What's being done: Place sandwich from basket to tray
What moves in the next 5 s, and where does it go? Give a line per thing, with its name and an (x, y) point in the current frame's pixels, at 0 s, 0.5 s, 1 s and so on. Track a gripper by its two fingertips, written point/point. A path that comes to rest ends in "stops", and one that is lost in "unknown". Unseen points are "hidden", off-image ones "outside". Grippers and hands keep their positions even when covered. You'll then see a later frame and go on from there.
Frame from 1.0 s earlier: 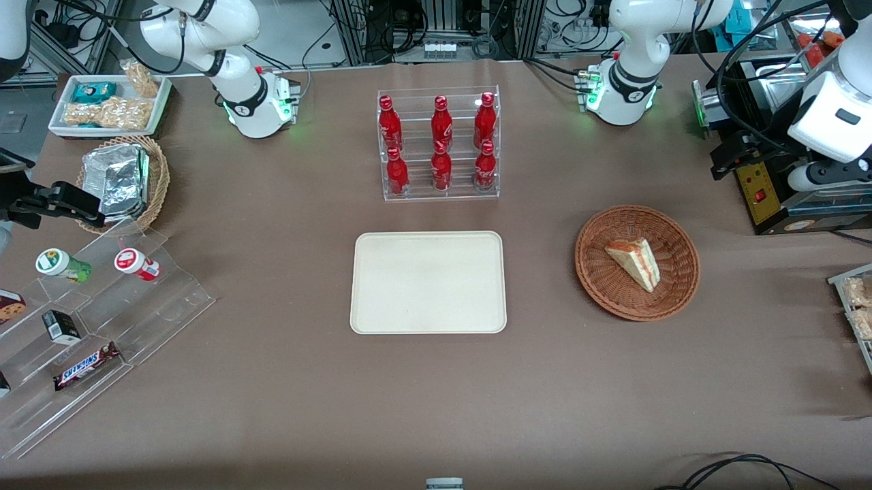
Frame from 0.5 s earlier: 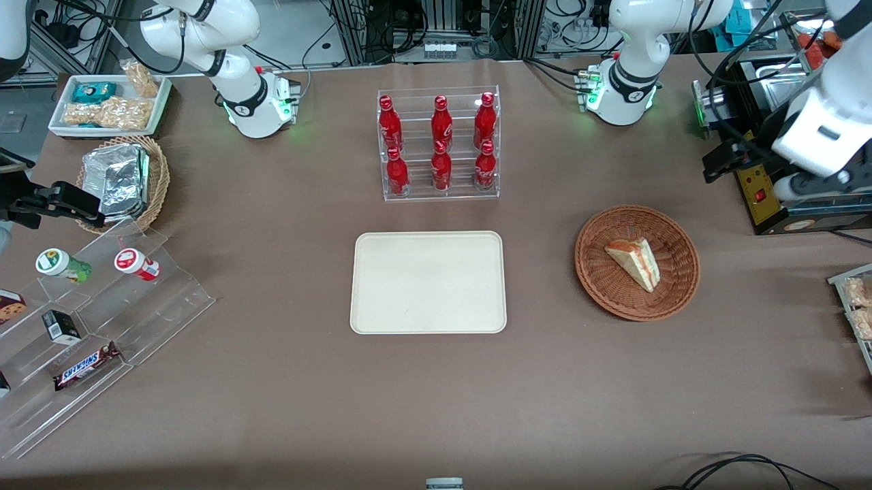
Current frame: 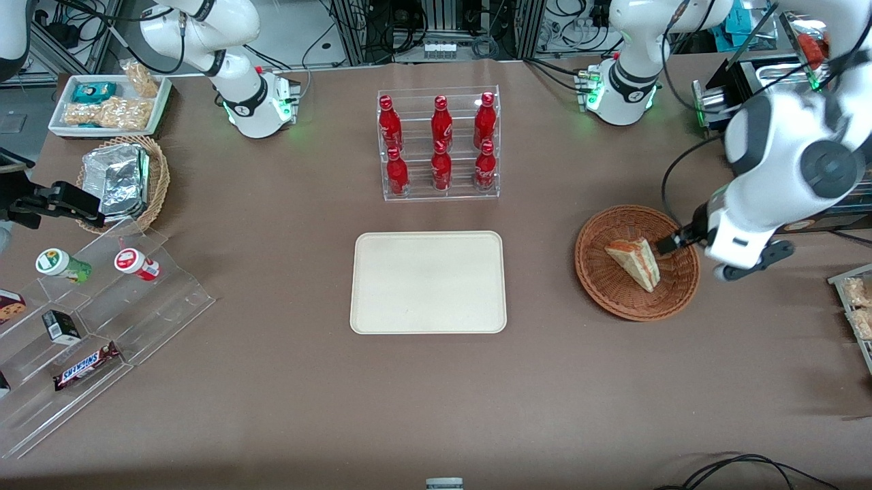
triangular sandwich: (635, 261) (635, 261) (635, 262) (627, 268) (562, 267) (516, 270) (472, 274) (428, 277) stops
gripper: (662, 248)/(701, 230) (637, 268)/(662, 244) (629, 265)/(650, 243) (637, 266)/(642, 260) (566, 250)/(572, 247) (449, 255)/(456, 255) (420, 264)/(434, 264) (434, 268)/(475, 261) (603, 238)/(654, 220) (719, 200)/(776, 186) (739, 141)/(801, 136)

